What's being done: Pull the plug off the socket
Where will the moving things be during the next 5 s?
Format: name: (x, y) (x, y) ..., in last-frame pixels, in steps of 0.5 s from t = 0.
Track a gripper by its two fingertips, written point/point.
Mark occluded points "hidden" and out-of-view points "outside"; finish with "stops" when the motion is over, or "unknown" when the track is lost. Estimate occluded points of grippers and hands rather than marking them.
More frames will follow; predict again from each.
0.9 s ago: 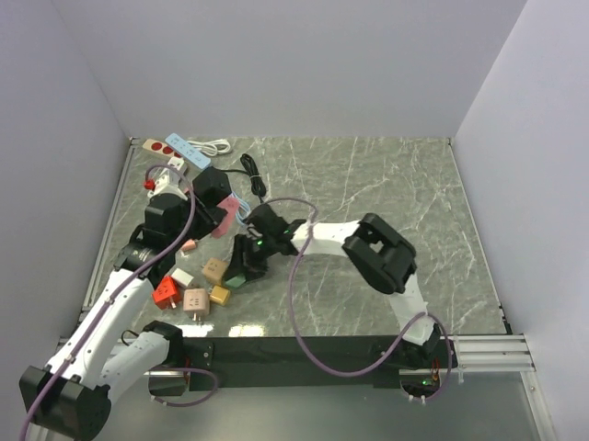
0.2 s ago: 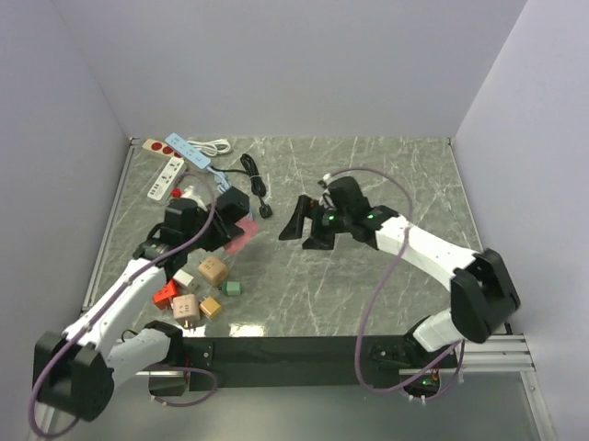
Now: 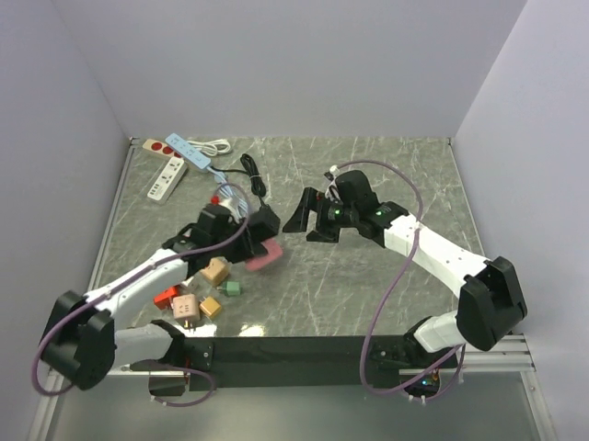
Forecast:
pink triangular socket: (260, 251) (276, 257) (279, 257) (291, 242) (300, 232) (279, 233) (252, 225) (215, 194) (193, 185) (183, 171) (193, 176)
black cube plug: (263, 223) (283, 231) (289, 232) (304, 225) (316, 220) (312, 214) (331, 232) (261, 263) (242, 280) stops
small green plug: (233, 289) (233, 289) (233, 289) (233, 289) (233, 289) (233, 289) (233, 289) (233, 289) (232, 301) (232, 306) (232, 306)
robot's left gripper: (257, 253)/(265, 250) (277, 259)/(286, 258) (276, 258)/(285, 257) (285, 242)/(293, 243) (290, 233)/(297, 233) (279, 234)/(287, 232) (242, 224)/(250, 220) (202, 186)/(209, 180) (184, 190)/(190, 184) (174, 174)/(179, 167) (179, 180)/(188, 158)
robot's right gripper: (284, 228)/(306, 237) (283, 221)/(303, 238) (271, 228)/(284, 242) (293, 217)/(303, 230) (311, 213)/(320, 228) (297, 209)/(307, 224) (322, 229)/(335, 241) (244, 269)/(260, 272) (228, 284)/(245, 286) (250, 277)/(273, 275) (297, 252)/(322, 253)

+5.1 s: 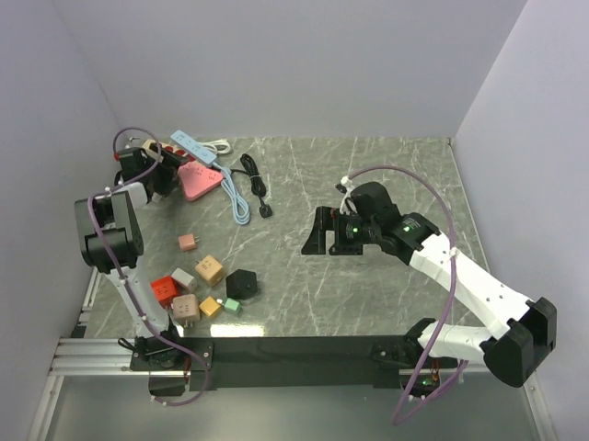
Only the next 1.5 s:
robot's left gripper: (178, 181)/(188, 159) (177, 183)/(194, 163) (187, 190)/(207, 177) (203, 191)/(223, 186)
robot's right gripper: (303, 250)/(328, 251) (323, 235)/(350, 238) (356, 227)/(384, 232) (373, 233)/(403, 242)

